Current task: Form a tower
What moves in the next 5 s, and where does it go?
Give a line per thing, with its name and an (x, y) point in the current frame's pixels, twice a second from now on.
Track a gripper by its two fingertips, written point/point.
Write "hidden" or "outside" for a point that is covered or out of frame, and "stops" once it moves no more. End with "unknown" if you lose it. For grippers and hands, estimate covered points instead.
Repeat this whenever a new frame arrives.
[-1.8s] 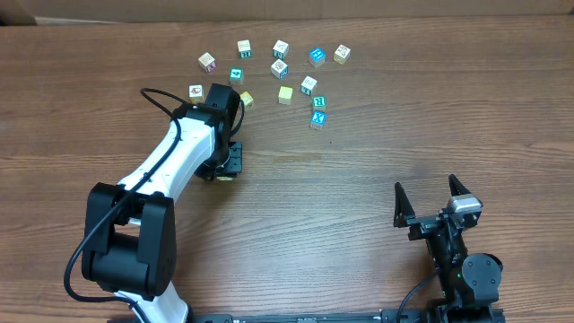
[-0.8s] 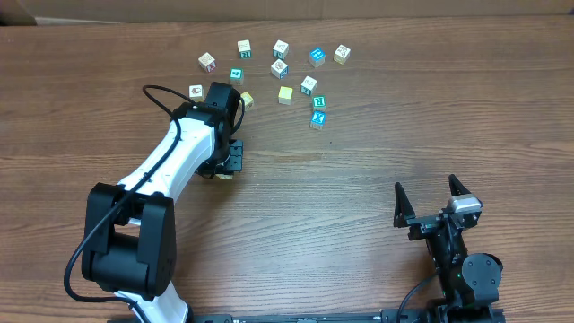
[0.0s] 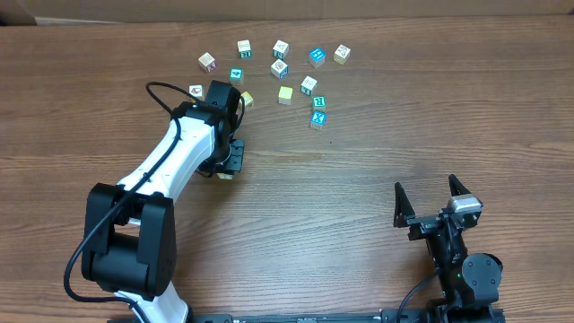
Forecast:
robot's left gripper: (219, 166)/(229, 167) (220, 165)/(230, 167) (218, 166)/(230, 167) (218, 165)/(230, 167) (219, 166)/(229, 167) (213, 165)/(234, 167) (207, 157)/(239, 159) (187, 41)/(238, 38) (231, 44)/(265, 42) (298, 104)/(328, 109) (303, 117)/(326, 121)

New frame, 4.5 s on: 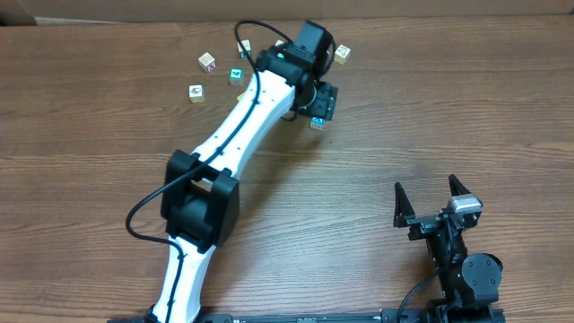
blue X block: (317, 120) hidden hidden hidden hidden hidden hidden hidden hidden (301, 127) (301, 127)
robot's left gripper: (298, 104)/(328, 109) (303, 117)/(326, 121) (305, 118)/(324, 122) (308, 119)/(320, 121) (305, 119)/(323, 122) (305, 118)/(323, 122) (306, 119)/(322, 122) (305, 121)/(313, 123) (293, 128)/(308, 131) (295, 123)/(308, 126) (293, 122)/(309, 126)

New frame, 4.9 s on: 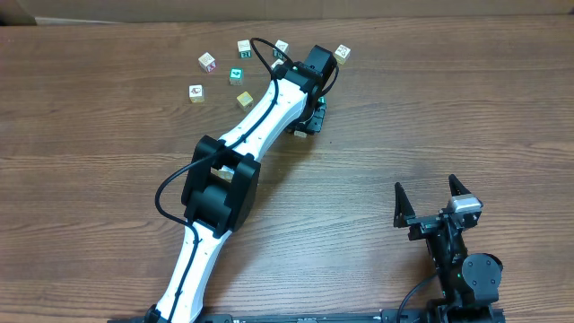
robot's left gripper: (295, 123)/(308, 126) (286, 116)/(311, 121) (188, 77)/(229, 69) (110, 103)/(151, 83) (102, 107)/(143, 86) stops
robot's right gripper: (401, 184)/(449, 176) (401, 183)/(449, 176) (401, 184)/(449, 176) (401, 184)/(449, 176) (401, 184)/(449, 176) (401, 184)/(449, 176) (401, 184)/(449, 176) (401, 184)/(449, 176) (401, 183)/(447, 176) (405, 186)/(449, 179) (437, 153)/(491, 147)

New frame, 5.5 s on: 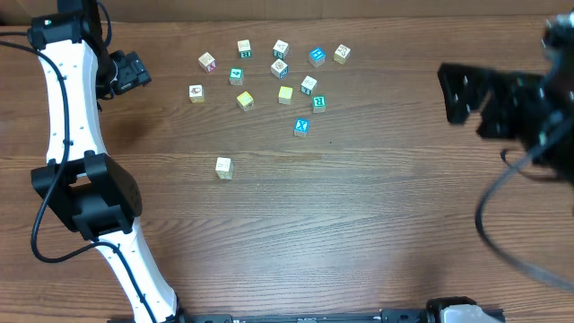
robot's right gripper: (444, 65)/(506, 70) (401, 46)/(452, 55) (395, 47)/(426, 54) (357, 71)/(385, 75) (311, 97)/(338, 100) (304, 117)/(329, 121) (289, 116)/(313, 118) (296, 124)/(314, 127) (301, 125)/(313, 126) (300, 122)/(312, 124) (304, 124)/(312, 125)

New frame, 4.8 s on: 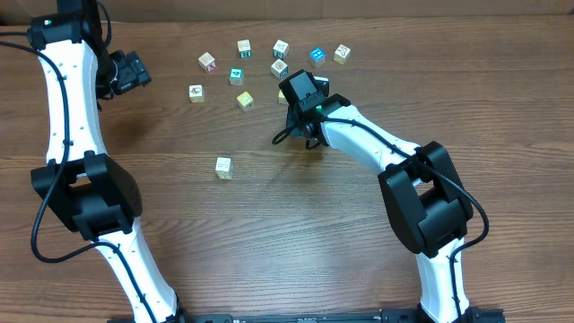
robot's right gripper: (302, 122)/(310, 123) (303, 120)/(310, 121) (251, 134)/(259, 135) (227, 147)/(236, 148) (224, 149)/(232, 150) (223, 152)/(231, 153) (221, 150)/(229, 151) (220, 154)/(228, 155) (221, 155)/(229, 156) (220, 155)/(231, 157) (217, 155)/(234, 157)

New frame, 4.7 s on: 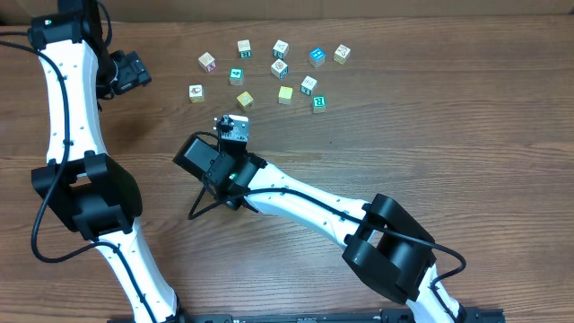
robot's right gripper: (219, 155)/(232, 157) (217, 155)/(234, 157) (214, 159)/(231, 161) (215, 160)/(232, 162) (208, 136)/(229, 136) (214, 145)/(238, 146) (212, 153)/(237, 153) (210, 158)/(234, 159) stops

